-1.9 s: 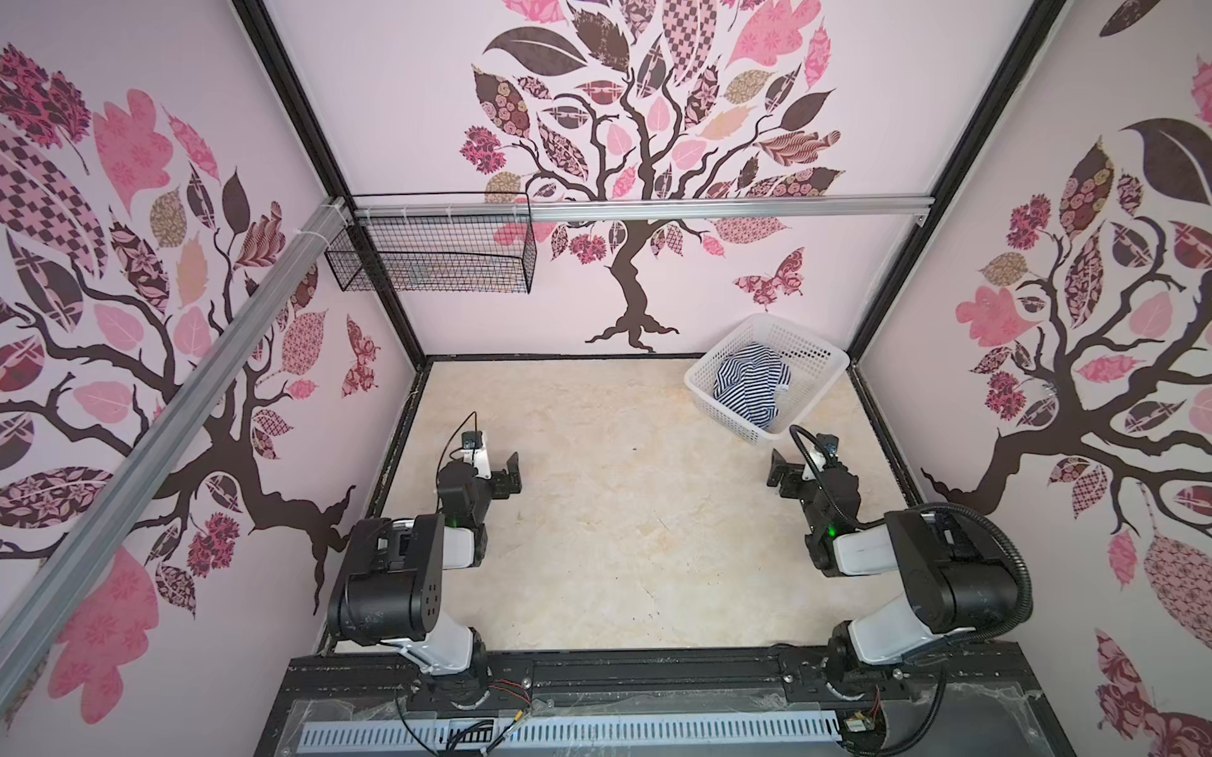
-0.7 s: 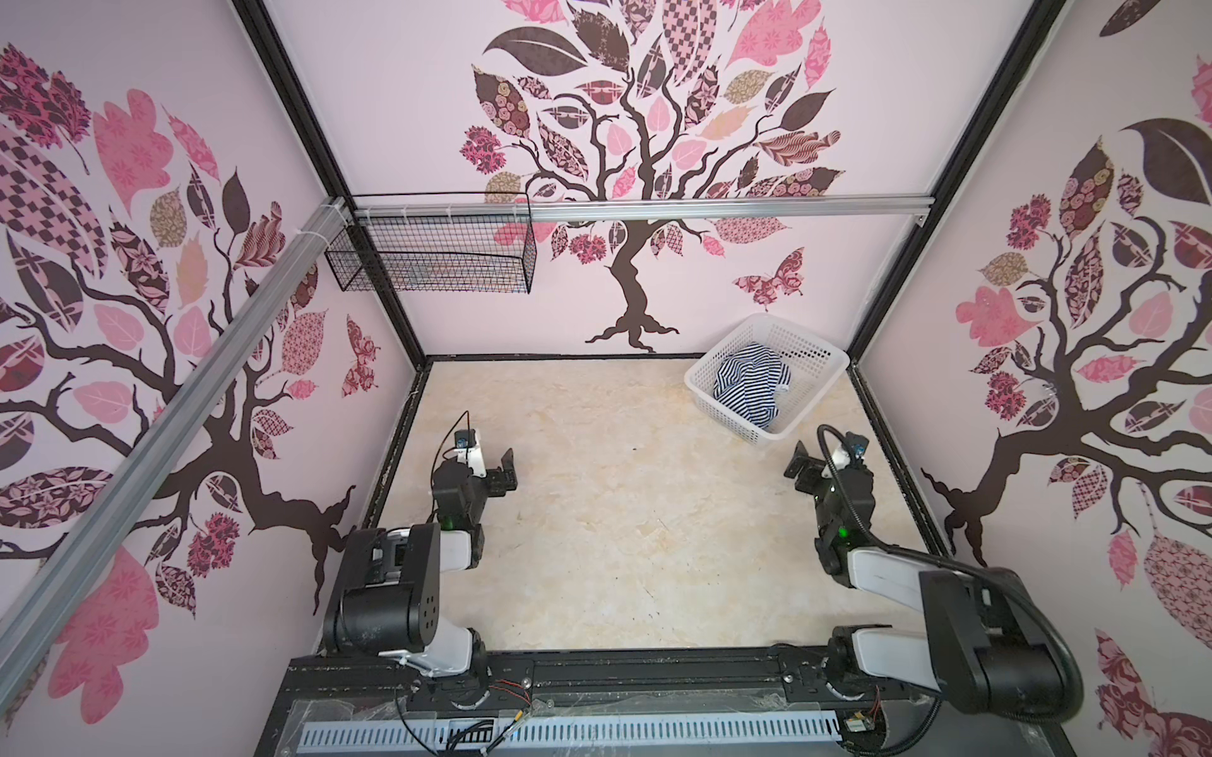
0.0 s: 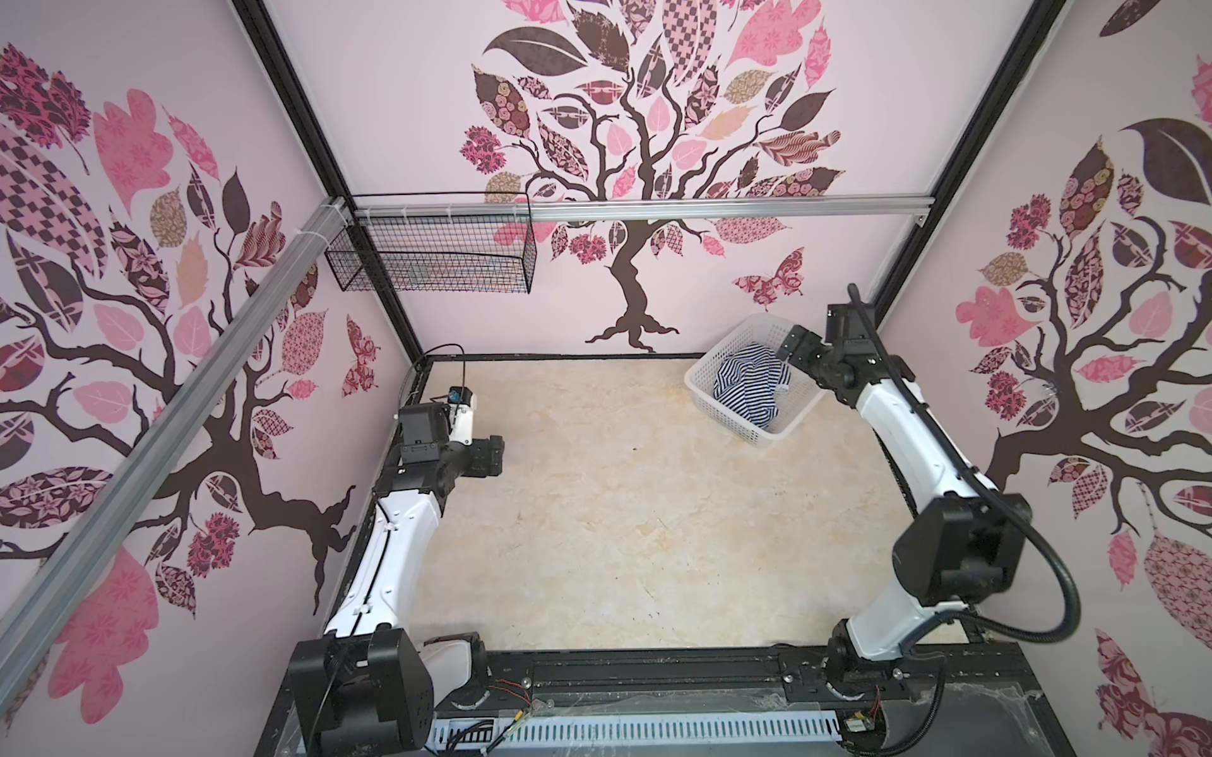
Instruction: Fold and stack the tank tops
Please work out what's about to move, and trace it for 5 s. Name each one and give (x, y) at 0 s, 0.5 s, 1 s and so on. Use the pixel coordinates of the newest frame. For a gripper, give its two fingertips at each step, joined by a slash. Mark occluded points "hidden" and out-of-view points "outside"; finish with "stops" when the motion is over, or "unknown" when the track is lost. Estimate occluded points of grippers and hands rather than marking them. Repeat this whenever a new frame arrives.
navy and white striped tank top: (752, 384) (752, 384) (750, 386) (761, 367) (723, 369) (645, 407) (622, 436) (611, 442) (600, 449) stops
left gripper: (500, 441)/(454, 439) (519, 477)/(496, 475) (523, 488)/(508, 484) (523, 486)/(508, 482) (512, 481)/(498, 477) (495, 476)/(482, 472) (500, 482)/(489, 477) (519, 494)/(508, 487) (538, 506)/(526, 497) (554, 506)/(543, 496) (558, 491)/(547, 482)
right gripper: (780, 344)/(810, 354) (720, 392)/(752, 403) (737, 405)/(748, 411) (747, 348)/(756, 353) (719, 310)/(725, 313) (636, 321)/(640, 325) (588, 367)/(592, 372) (581, 414)/(587, 421) (574, 462)/(581, 470) (588, 499)/(596, 509) (607, 509)/(615, 520)

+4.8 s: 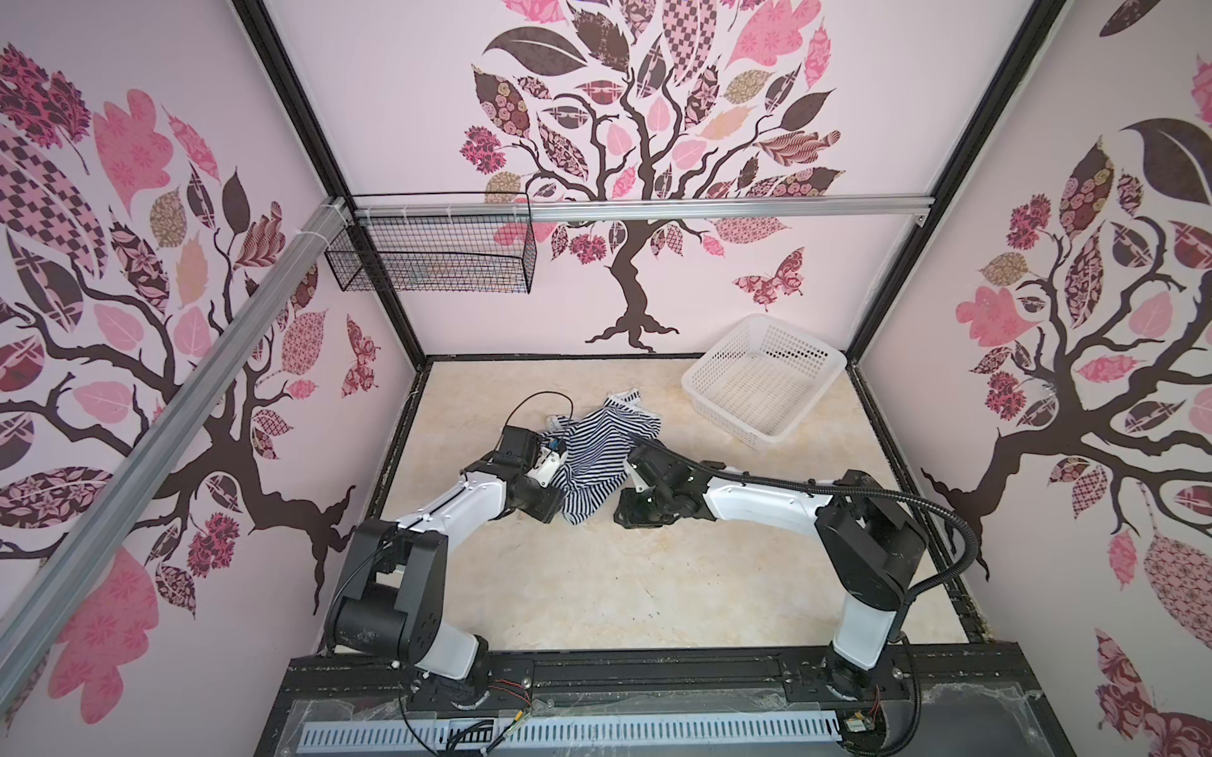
navy and white striped tank top: (593, 452) (593, 452) (592, 452) (589, 453) (590, 459) (595, 475) (595, 483) (595, 483) (595, 477) (595, 476) (595, 489)
left gripper: (562, 496)/(551, 484) (551, 484)/(541, 477) (538, 477)/(529, 473) (522, 485)/(514, 481) (517, 490)/(511, 486) (517, 505)/(509, 502) (513, 519)/(500, 513) (521, 558)/(509, 551) (513, 537)/(505, 533) (506, 525)/(500, 523) (500, 545)/(494, 543)
right gripper: (615, 513)/(623, 524) (595, 502)/(603, 514) (575, 496)/(582, 507) (562, 508)/(569, 517) (604, 525)/(608, 529) (672, 549)/(676, 553) (674, 545)/(680, 555) (661, 558)/(669, 566) (668, 535)/(674, 542) (669, 525)/(674, 531) (659, 558)/(666, 566)

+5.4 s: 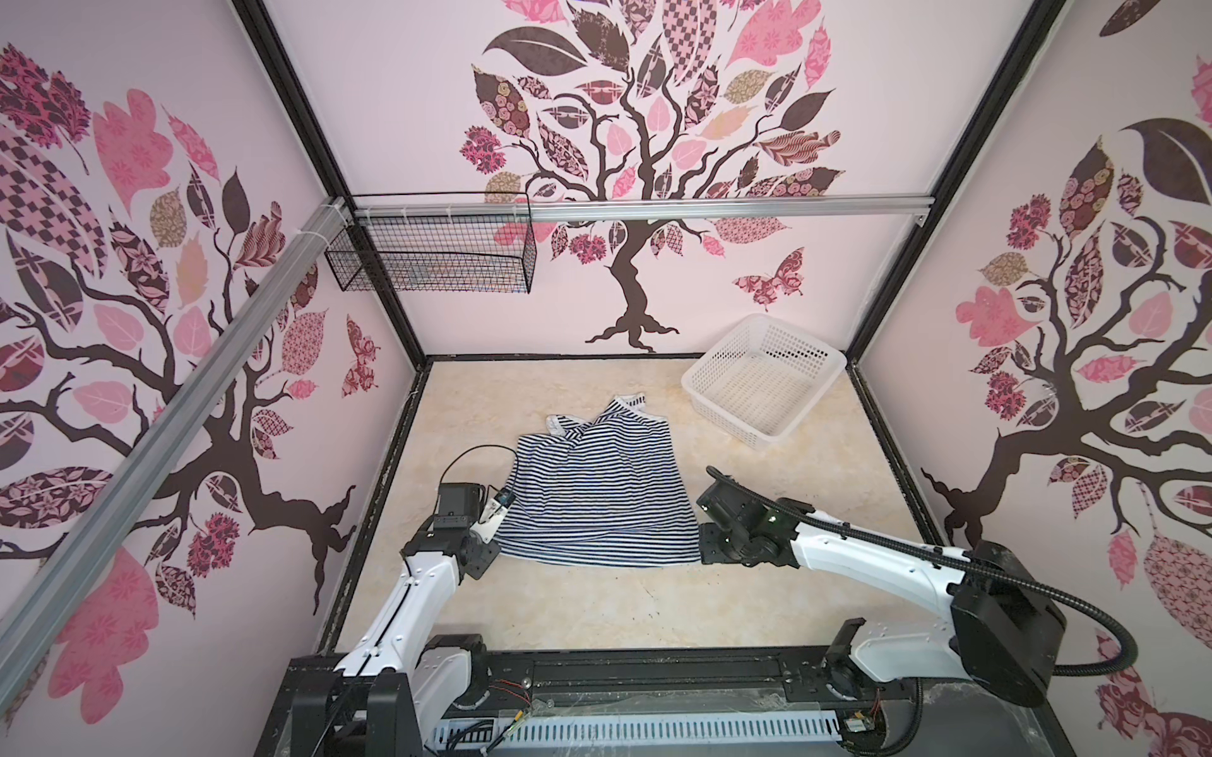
navy and white striped tank top: (597, 492) (595, 492) (595, 492) (595, 492) (595, 492) (592, 487) (577, 461) (584, 430) (585, 430) (566, 428) (566, 338)
left gripper: (498, 555)/(490, 551) (479, 532)/(470, 522) (489, 558)/(483, 549) (487, 556)/(483, 553) (486, 553)/(482, 551) (482, 535)/(478, 533) (467, 466)/(465, 464) (430, 388)/(426, 386) (396, 344)/(391, 342) (402, 323)/(397, 321) (431, 288)/(428, 286)
right gripper: (699, 549)/(703, 558) (693, 536)/(699, 549) (689, 549)/(693, 560) (691, 556)/(693, 561) (690, 555)/(692, 558) (688, 535)/(690, 539) (670, 438)/(672, 441) (718, 354)/(719, 359) (747, 307)/(747, 313) (700, 276)/(700, 282) (691, 249)/(693, 252)

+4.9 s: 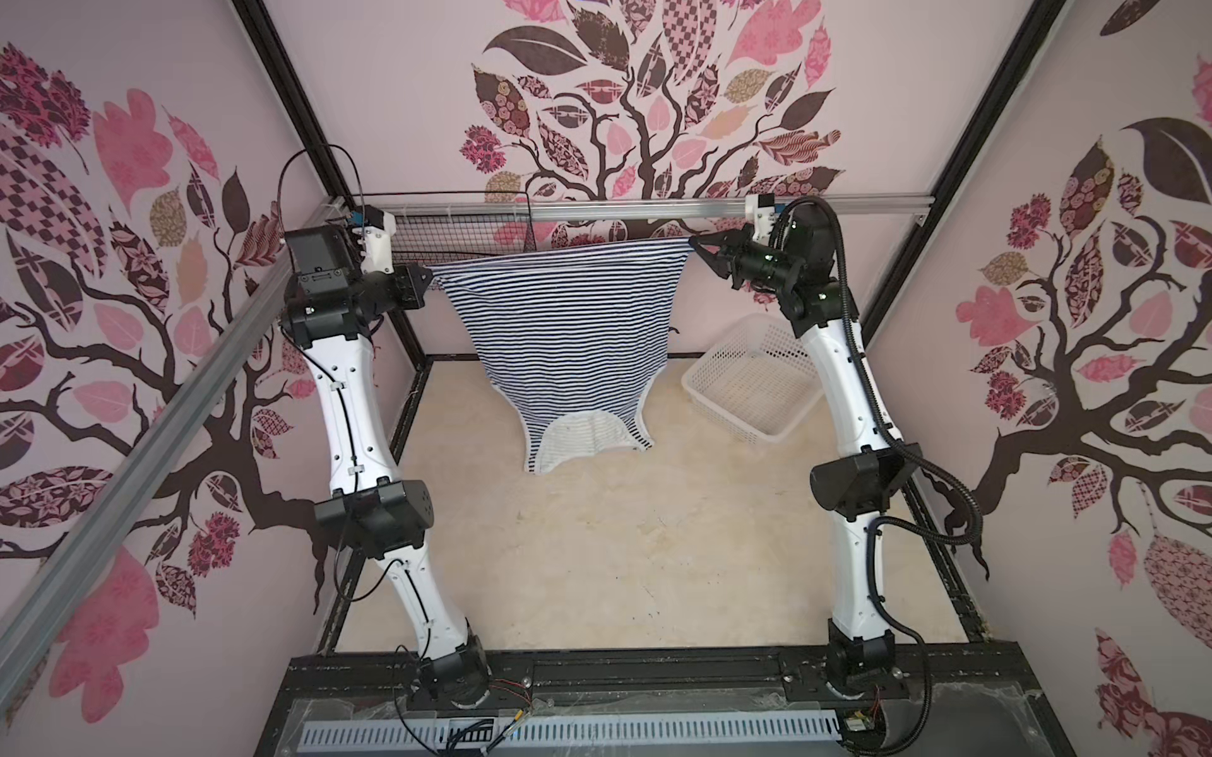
navy and white striped tank top: (566, 341) (564, 327) (578, 450) (579, 464) (581, 477) (581, 477) (588, 478) (602, 481) stops
left gripper: (434, 274)/(430, 273) (422, 341)/(419, 339) (477, 511)/(473, 509) (479, 543)/(475, 541) (470, 564)/(462, 551) (500, 519)/(489, 511) (513, 523)/(506, 518) (525, 549)/(519, 545) (530, 473)/(523, 469) (559, 422)/(553, 418) (549, 424)/(543, 420)
right gripper: (687, 238)/(689, 242) (706, 290)/(708, 293) (686, 492)/(687, 496) (695, 515)/(697, 519) (706, 505)/(718, 520) (665, 536)/(672, 543) (677, 523)/(682, 530) (689, 492)/(693, 496) (684, 460)/(687, 466) (716, 433)/(722, 437) (733, 460)/(739, 464)

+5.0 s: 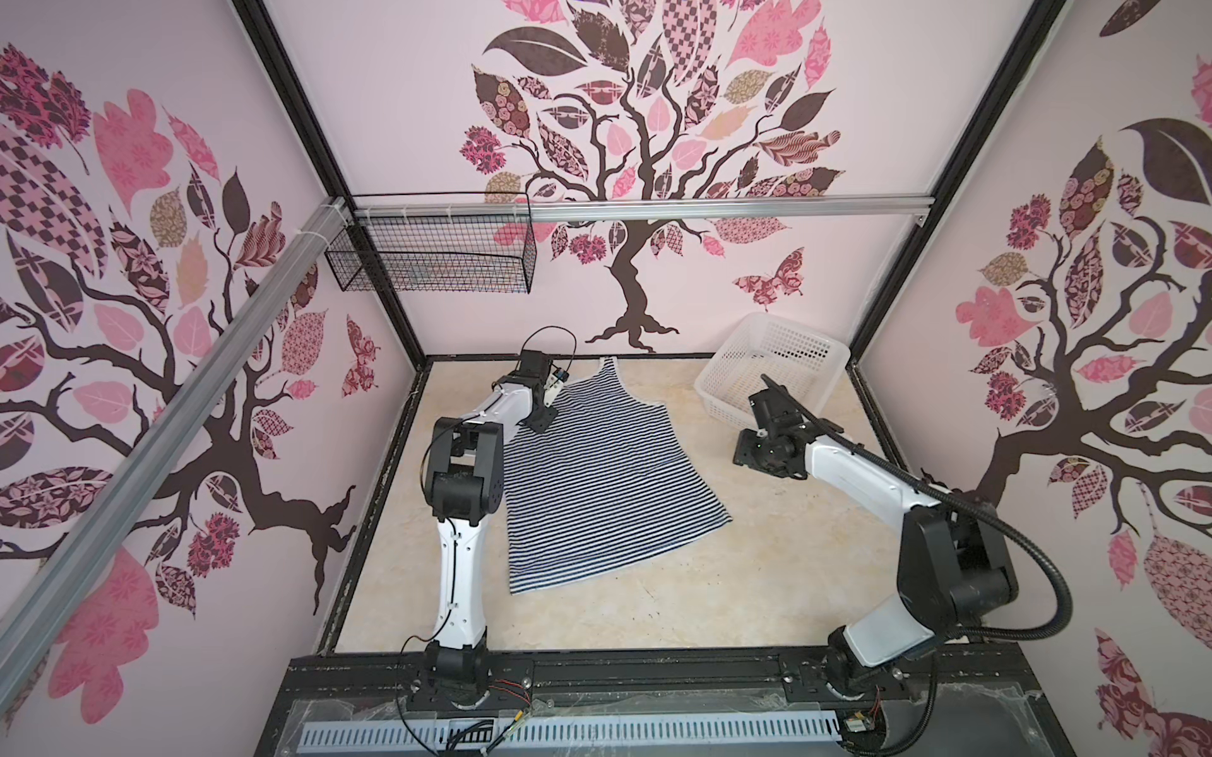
left gripper: (549, 424)/(543, 420) (538, 441)/(532, 437) (524, 467)/(518, 463) (517, 499)/(511, 495) (520, 474)/(514, 470) (536, 438)/(530, 435) (534, 433)/(529, 429) (523, 435)/(517, 431) (517, 439)/(511, 435) (515, 458)/(509, 454) (523, 462)/(511, 456)
right gripper: (733, 460)/(739, 464) (686, 492)/(691, 496) (672, 486)/(676, 489) (669, 440)/(673, 443) (664, 436)/(667, 439) (658, 514)/(662, 518) (641, 539)/(645, 543) (629, 537)/(633, 541) (659, 520)/(663, 524) (670, 520)/(674, 524) (682, 524)/(687, 534)

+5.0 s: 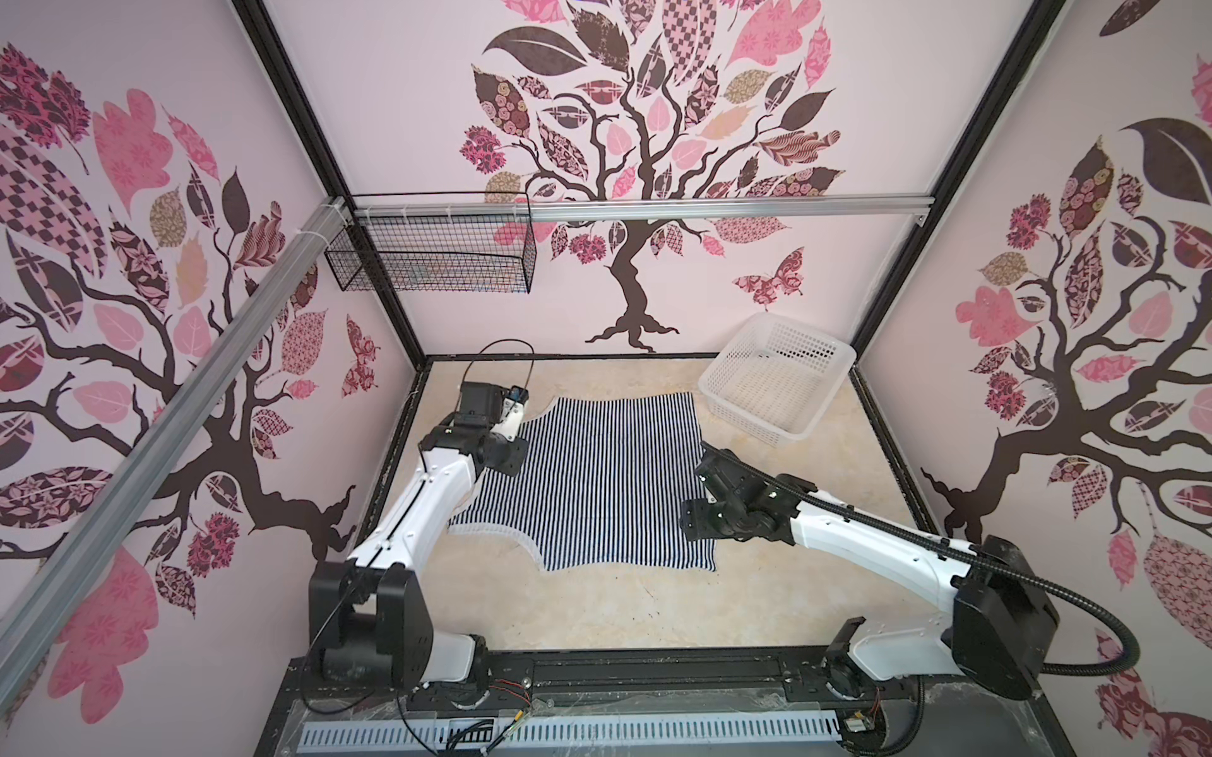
left gripper: (523, 462)/(511, 456) (542, 564)/(525, 556) (551, 577)/(534, 573) (551, 573)/(542, 572) (549, 573)/(544, 572) (551, 573)/(545, 572) (553, 572)/(547, 570) (553, 563)/(548, 562) (554, 553)/(549, 553) (555, 543)/(549, 543) (560, 513)/(554, 513)
right gripper: (682, 524)/(687, 534) (701, 562)/(710, 575) (701, 564)/(708, 577) (703, 568)/(706, 573) (703, 566)/(705, 569) (703, 564)/(705, 568) (703, 562)/(705, 566) (702, 551)/(704, 554) (701, 536)/(703, 540) (701, 522)/(703, 526) (694, 495)/(696, 499)

